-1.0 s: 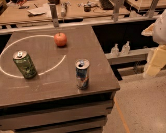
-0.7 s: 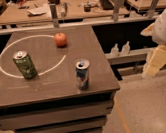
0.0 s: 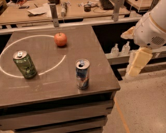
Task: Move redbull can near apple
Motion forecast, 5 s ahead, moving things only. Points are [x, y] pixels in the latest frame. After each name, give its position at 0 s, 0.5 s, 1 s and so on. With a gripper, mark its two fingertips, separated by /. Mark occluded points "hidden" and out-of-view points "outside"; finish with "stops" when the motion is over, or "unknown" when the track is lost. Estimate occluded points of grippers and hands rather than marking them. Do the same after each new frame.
blue and silver Red Bull can: [82, 74] [82, 74] [82, 74] [82, 74] [82, 75] [82, 62] [81, 49] [78, 38] [73, 31] [68, 33] [68, 33]
robot gripper: [122, 36]/[128, 77] [103, 41]/[112, 81] [88, 45]/[99, 84] [81, 50]/[90, 84] [75, 61]/[79, 78] [74, 49]/[78, 63] [73, 36]/[76, 48] [71, 26]/[73, 36] [67, 19]/[67, 28] [63, 20]/[61, 28] [64, 21]/[62, 28]

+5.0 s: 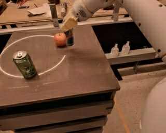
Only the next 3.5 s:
blue and silver Red Bull can: [68, 33] [68, 34] [68, 36] [68, 38] [70, 38] stops
robot gripper: [64, 21]/[62, 28] [63, 22]/[61, 30] [64, 24]/[61, 31] [64, 24]/[60, 33] [66, 21]/[60, 36] [72, 17]/[63, 38] [83, 16]/[73, 39] [91, 16]/[80, 40]

